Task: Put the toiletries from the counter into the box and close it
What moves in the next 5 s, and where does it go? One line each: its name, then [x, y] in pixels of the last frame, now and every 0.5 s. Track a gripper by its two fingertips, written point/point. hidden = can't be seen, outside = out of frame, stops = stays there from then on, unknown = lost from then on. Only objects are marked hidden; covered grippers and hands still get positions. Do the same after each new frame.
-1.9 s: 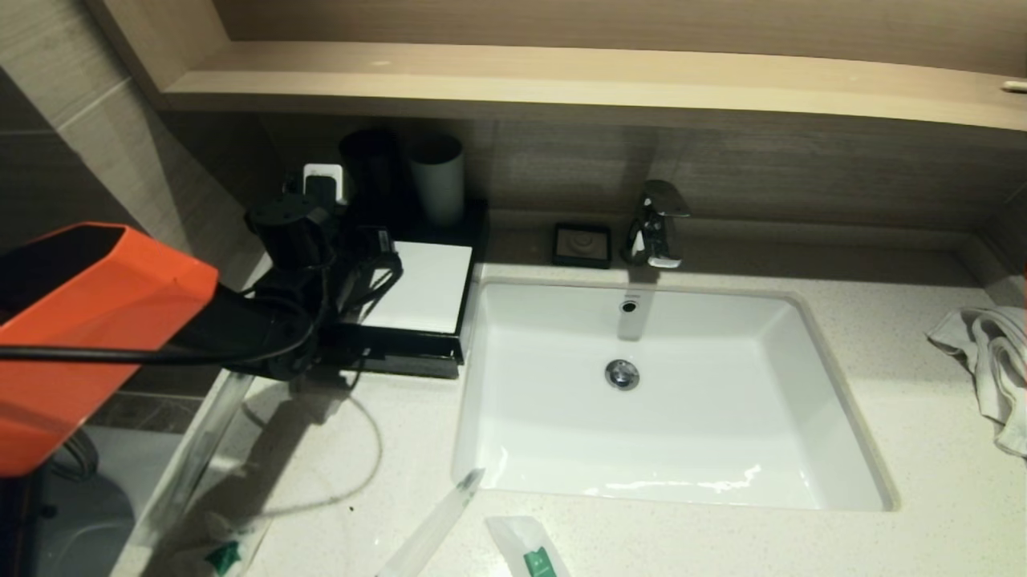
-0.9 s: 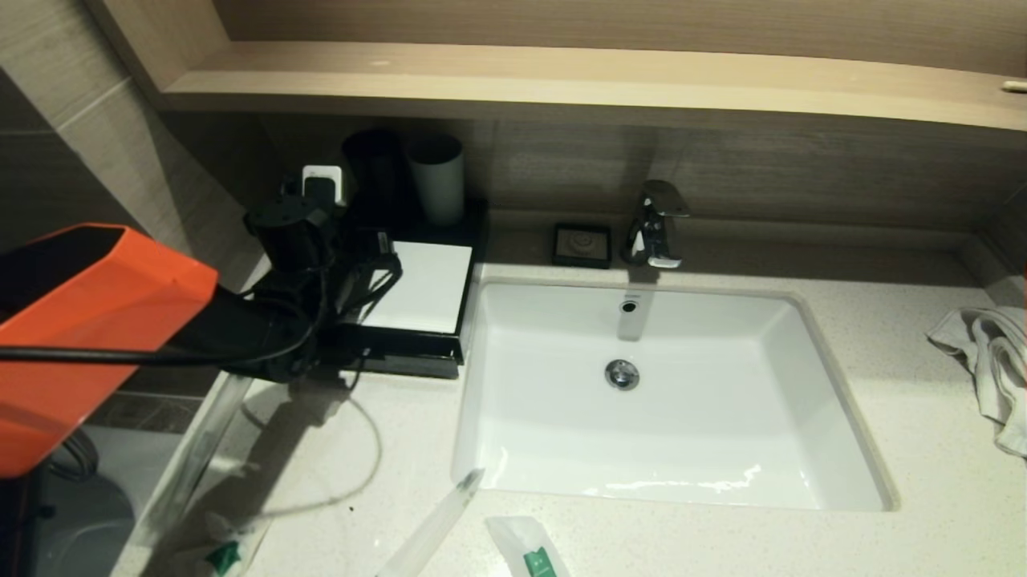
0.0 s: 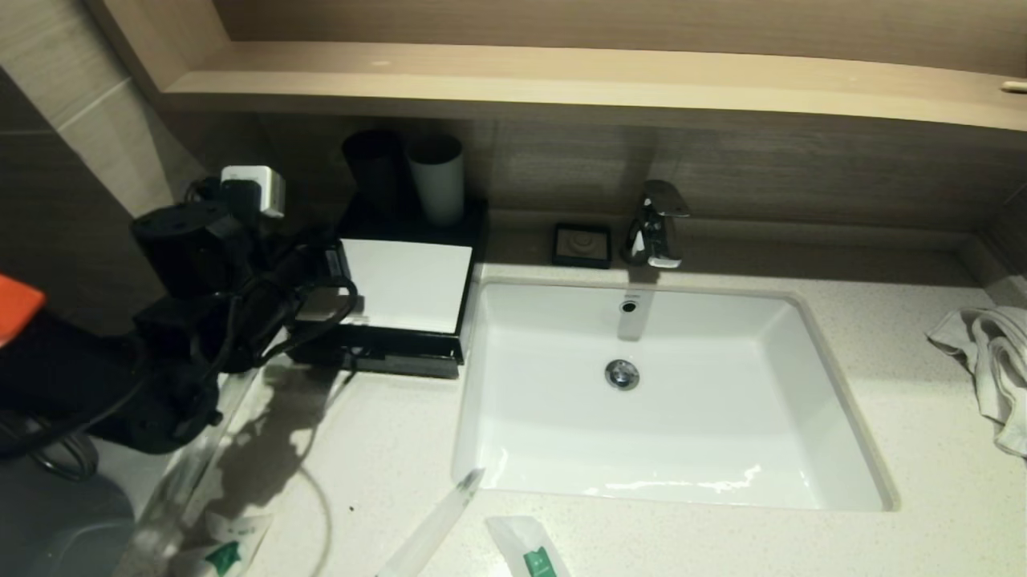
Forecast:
robot's left gripper: [321, 226]/[323, 226] [297, 246]/[299, 246] [310, 279]/[312, 279] [342, 314]/[344, 315] [336, 346]/[338, 346] [333, 363]/[335, 364] [339, 371]/[341, 372] [342, 372]/[344, 372] [352, 365]/[354, 365] [359, 361]/[361, 361] [363, 357]/[365, 357]

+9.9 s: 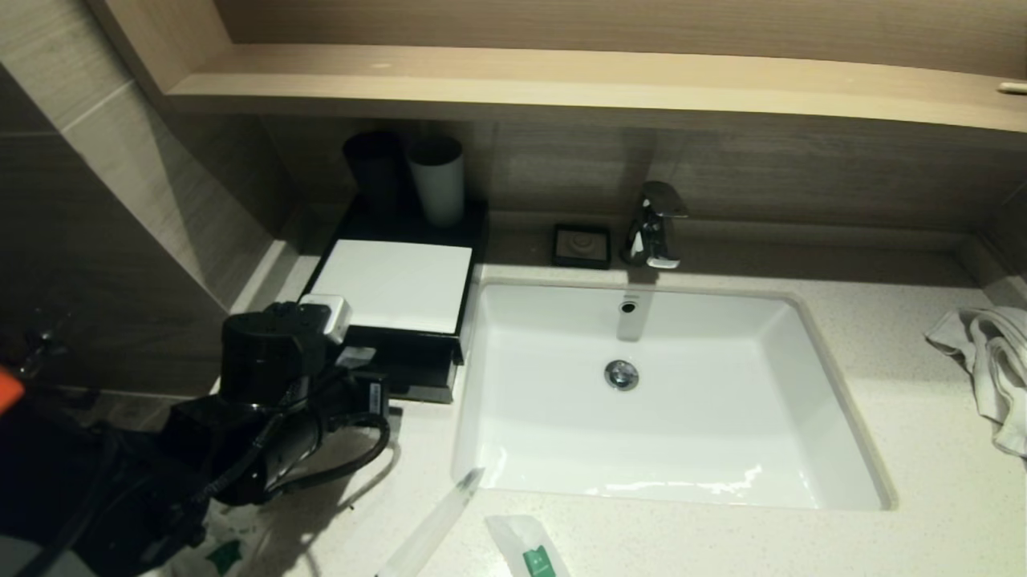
black box drawer: [375, 333] [372, 342] [368, 353] [365, 362] [363, 369] [361, 375] [358, 381] [356, 384] [355, 390] stops
flat sachet with green label: [364, 343] [361, 350] [358, 361] [355, 370] [352, 376] [350, 382] [348, 386] [347, 389] [344, 393] stops
robot's left gripper: [368, 376]/[370, 376] [363, 382]/[366, 383] [356, 392]/[358, 392] [350, 400]/[352, 401] [345, 407]/[347, 407] [338, 416]/[340, 416] [331, 425]/[333, 426] [327, 429]/[329, 430] [322, 435]/[324, 436] [319, 438]/[321, 438] [316, 443]/[318, 443]

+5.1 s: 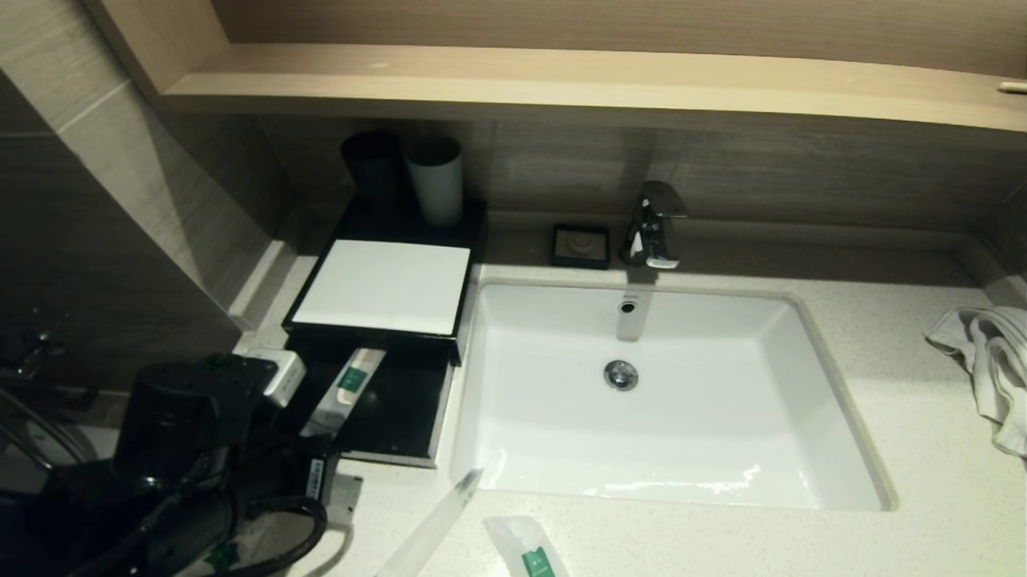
robot's left gripper: [315, 444]/[317, 445] [308, 452]/[310, 453] [308, 438]/[310, 438] [303, 426]/[305, 426] [269, 426]/[272, 426] [280, 495]/[282, 496] [283, 522]/[285, 523] [253, 493]/[256, 494] [199, 447]/[201, 447] [177, 438]/[179, 438] [146, 461]/[149, 461]

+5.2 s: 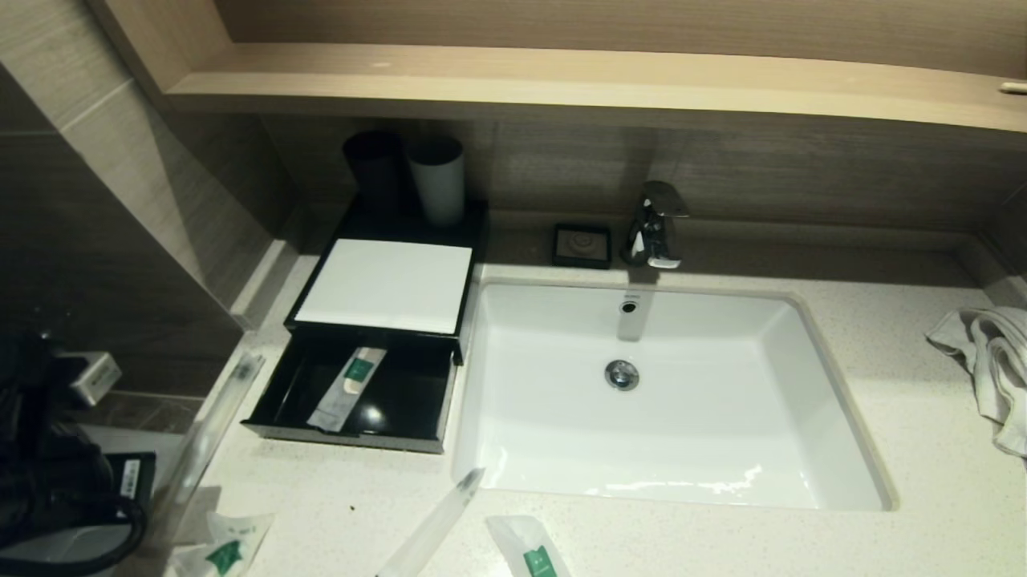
robot's left gripper: [141, 477]/[144, 477] [154, 496]/[157, 496] [131, 496]/[152, 496] [107, 508]/[178, 506] [102, 516]/[190, 517] [102, 516]/[195, 520] [106, 520]/[201, 523] [108, 523]/[202, 526] [109, 525]/[203, 527] stops

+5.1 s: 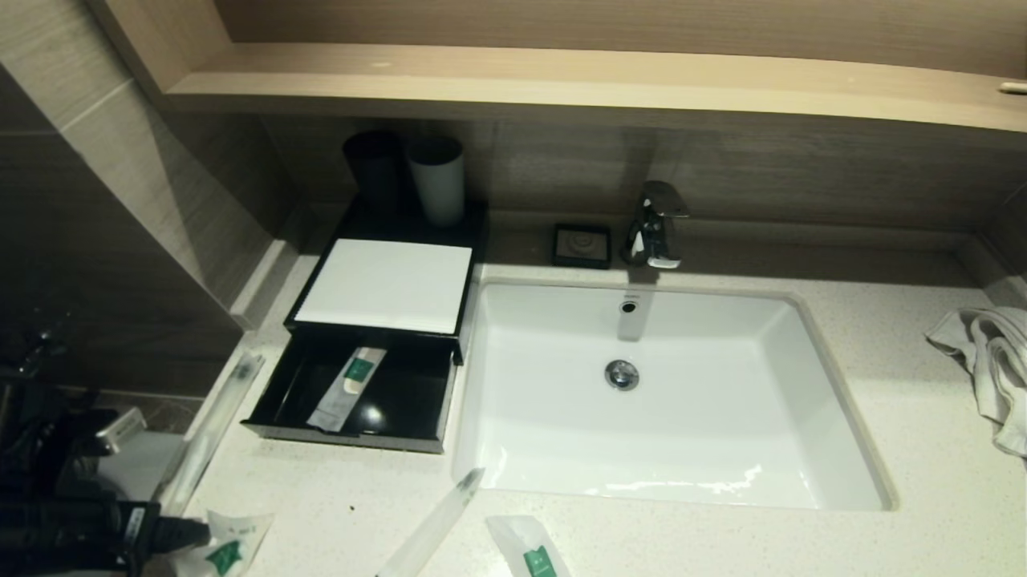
long wrapped toothbrush: [204, 441] [204, 441] [200, 442] [198, 441] [202, 436] [211, 439] [220, 446] [224, 446] [235, 436] stops
robot's left gripper: [110, 532]/[204, 535] [116, 531]/[196, 533] [154, 535]/[156, 535] [152, 529]/[154, 530] [161, 513]/[163, 513] [188, 511]/[190, 512] [192, 530]/[194, 531] [188, 530]/[202, 532] [164, 512]/[226, 515] [164, 485]/[243, 488] [167, 480]/[251, 483]

